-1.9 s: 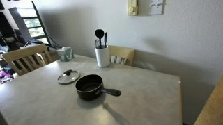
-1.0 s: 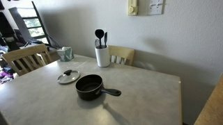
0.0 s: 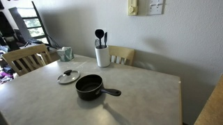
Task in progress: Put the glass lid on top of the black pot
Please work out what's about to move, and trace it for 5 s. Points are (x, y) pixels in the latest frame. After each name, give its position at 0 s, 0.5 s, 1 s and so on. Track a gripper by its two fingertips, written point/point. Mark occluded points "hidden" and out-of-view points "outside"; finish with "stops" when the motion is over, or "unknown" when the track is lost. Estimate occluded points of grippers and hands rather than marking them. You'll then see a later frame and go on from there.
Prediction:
gripper: (16, 47)/(7, 45) (33, 55)/(22, 53) (49, 65)/(35, 63) (47, 67)/(37, 63) (50, 65)/(44, 61) (48, 65)/(44, 59) (52, 67)/(50, 61) (64, 67)/(58, 62) (65, 69)/(59, 64) (69, 70)/(63, 66) (69, 72)/(65, 69)

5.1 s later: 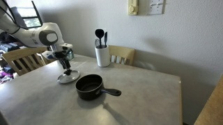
glass lid: (69, 76) (69, 76) (69, 76) (68, 76) (67, 76) (65, 74) (63, 66) (65, 59) (76, 63) (80, 73) (82, 78)
gripper: (70, 72)/(65, 69) (71, 72)/(68, 69) (69, 72)/(66, 69) (70, 75)/(67, 71) (70, 75)/(69, 73) (67, 72)/(65, 71) (66, 64)/(62, 63) (67, 55)/(63, 55) (80, 59)/(74, 60) (84, 69)/(78, 70) (85, 76)/(79, 77)

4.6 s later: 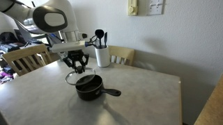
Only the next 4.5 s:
glass lid: (80, 76) (83, 78) (85, 80) (85, 80) (85, 82) (86, 82) (87, 82) stops
gripper: (84, 71)/(78, 72) (86, 76)/(80, 77) (88, 75)/(82, 76) (89, 76)/(82, 77) (89, 78)/(82, 79) (89, 78)/(82, 79) (90, 77)/(83, 78) (91, 78)/(85, 79) (91, 77)/(82, 79) (94, 68)/(79, 71)

